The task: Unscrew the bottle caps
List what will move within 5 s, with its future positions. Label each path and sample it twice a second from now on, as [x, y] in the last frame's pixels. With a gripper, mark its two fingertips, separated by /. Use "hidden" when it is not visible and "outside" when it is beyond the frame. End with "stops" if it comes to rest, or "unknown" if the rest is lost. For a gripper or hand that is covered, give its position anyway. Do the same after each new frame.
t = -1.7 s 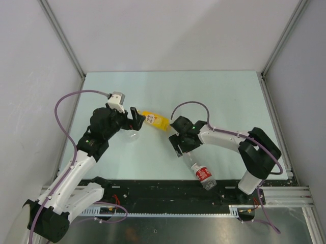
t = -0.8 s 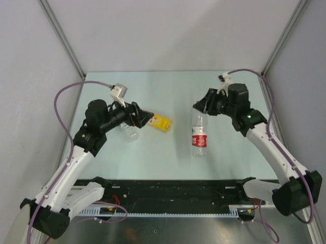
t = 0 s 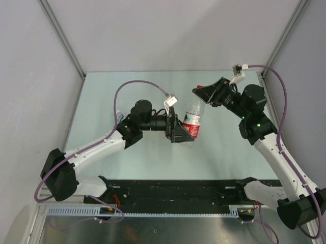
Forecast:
clear bottle with red label: [193, 117] [187, 118] [180, 119] [175, 120] [173, 121] [176, 115] [177, 115] [175, 118] [169, 120] [166, 123] [165, 124]
red bottle cap: [200, 88] [195, 92] [189, 97] [184, 99] [184, 99] [193, 95] [194, 95] [191, 97] [184, 102] [180, 106] [179, 108]
robot's left gripper: [189, 131]/[194, 139] [196, 134]/[199, 139] [178, 135]/[184, 141] [162, 134]/[169, 141] [161, 134]/[169, 142] [159, 120]/[171, 130] [166, 122]/[175, 132] [169, 126]/[173, 131] [158, 128]/[163, 133] [152, 130]/[158, 136] [151, 130]/[157, 136]
robot's right gripper: [194, 90]/[197, 91] [196, 88]/[200, 89] [196, 89]/[206, 92] [181, 102]/[190, 104] [177, 104]/[179, 105] [188, 99]/[190, 100] [188, 99]/[190, 99] [187, 100]/[190, 100] [187, 96]/[194, 98] [178, 101]/[186, 105] [177, 105]/[180, 106]

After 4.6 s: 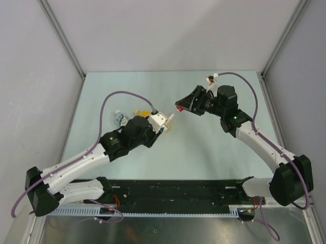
clear bottle with red label: [166, 124] [165, 124] [165, 124] [165, 125] [171, 132] [175, 140] [174, 135] [171, 130] [167, 126] [165, 124] [164, 126]
red bottle cap: [180, 107] [179, 108] [179, 107] [179, 105] [184, 110] [189, 117] [188, 113] [184, 109] [180, 108] [178, 108] [177, 111]
robot's left gripper: [152, 130]/[158, 136] [151, 131]/[157, 136] [151, 131]/[157, 137] [156, 132]/[162, 138] [165, 139]/[169, 145] [173, 149]/[173, 157] [173, 143]/[175, 150] [167, 136]/[170, 142] [159, 134]/[163, 140] [152, 132]/[157, 138] [150, 133]/[155, 139]
robot's right gripper: [176, 103]/[183, 106] [177, 105]/[180, 106] [176, 105]/[179, 106] [178, 103]/[180, 102] [182, 108]/[182, 104] [189, 121]/[188, 115] [188, 123]/[186, 112] [190, 122]/[189, 107] [188, 106]/[193, 98] [180, 103]/[188, 104] [176, 107]/[183, 109]

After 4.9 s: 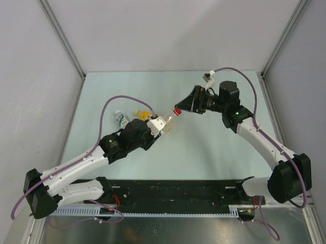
clear bottle with red label: [164, 126] [164, 126] [164, 126] [166, 128] [171, 133] [173, 142] [175, 151] [174, 146] [170, 134] [169, 127] [168, 125]
red bottle cap: [177, 111] [178, 112] [178, 112] [180, 112] [185, 112] [190, 115] [195, 118] [198, 111] [202, 106] hidden hidden
robot's left gripper: [150, 133]/[155, 139] [150, 134]/[155, 139] [151, 134]/[156, 140] [154, 133]/[159, 139] [163, 139]/[167, 146] [172, 153]/[172, 160] [172, 157]/[171, 164] [170, 153]/[170, 160] [165, 140]/[167, 146] [162, 134]/[166, 140] [161, 133]/[165, 138]
robot's right gripper: [176, 106]/[183, 107] [174, 110]/[180, 112] [175, 111]/[178, 112] [177, 108]/[179, 108] [182, 110]/[183, 108] [189, 123]/[188, 117] [193, 121]/[191, 115] [198, 105]/[199, 101] [200, 105]/[204, 103] [194, 131]/[198, 130] [190, 140]/[196, 138]

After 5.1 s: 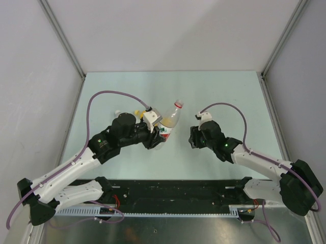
clear bottle with red label: [168, 125] [168, 125] [167, 125] [170, 131] [174, 136] [173, 138] [175, 142] [182, 136] [194, 134] [210, 134] [216, 135]
robot's left gripper: [161, 133]/[165, 138] [161, 133]/[165, 138] [161, 133]/[165, 138] [165, 138]/[168, 144] [169, 143]/[171, 149] [168, 140]/[172, 155] [162, 132]/[169, 151] [157, 126]/[167, 144] stops
robot's right gripper: [189, 140]/[197, 138] [185, 139]/[201, 135] [189, 121]/[202, 116] [190, 118]/[192, 108] [183, 120]/[181, 113] [181, 118]/[180, 114] [180, 121]/[180, 118] [187, 114]/[189, 113] [206, 108]/[208, 109] [228, 117]/[230, 120] [233, 117]/[237, 126]

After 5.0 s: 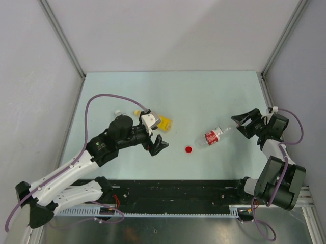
clear bottle with red label: [216, 135] [213, 123] [205, 111] [201, 99] [198, 88] [196, 79] [195, 74] [194, 70] stops
clear bottle with blue label and white cap: [126, 126] [126, 126] [126, 126] [126, 126] [126, 126] [127, 123] [129, 115] [133, 106] [142, 111] [143, 112] [151, 117]
robot's left gripper: [158, 128]/[168, 144] [155, 126]/[167, 140] [151, 128]/[165, 139] [129, 126]/[146, 127] [120, 130]/[136, 124] [123, 138]/[137, 132] [124, 136]/[135, 132] [130, 118]/[140, 118] [140, 120]/[147, 125] [141, 120]/[147, 127] [149, 125]/[153, 133]
robot's right gripper: [233, 117]/[237, 126] [233, 114]/[239, 125] [228, 112]/[235, 121] [218, 111]/[227, 118] [216, 112]/[225, 119] [216, 112]/[225, 119] [214, 113]/[223, 119] [209, 116]/[219, 121] [206, 132]/[216, 133] [211, 144]/[222, 146] [203, 134]/[212, 136]

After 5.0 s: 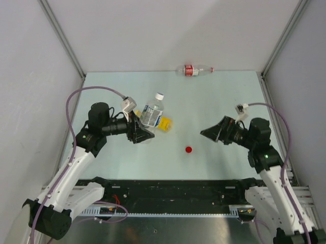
clear bottle with blue label and white cap: [152, 117] [158, 123] [162, 128] [164, 130] [170, 130] [185, 117] [186, 118] [187, 114] [187, 112] [186, 110] [184, 109]
robot's left gripper: [150, 127]/[154, 135] [157, 133]/[160, 141] [160, 136]/[162, 145] [162, 139]/[163, 148] [168, 129]/[170, 144] [175, 108]/[180, 123] [177, 115]/[180, 129] [181, 121]/[182, 134] [183, 126]/[183, 135] [180, 121]/[183, 130] [171, 118]/[179, 128]
robot's right gripper: [201, 132]/[210, 133] [173, 126]/[177, 121] [168, 114]/[172, 111] [169, 111]/[170, 111] [178, 112]/[180, 111] [196, 100]/[199, 99] [195, 101]/[196, 100] [200, 97]/[202, 96] [200, 96]/[201, 96] [198, 97]/[203, 94] [194, 92]/[201, 94]

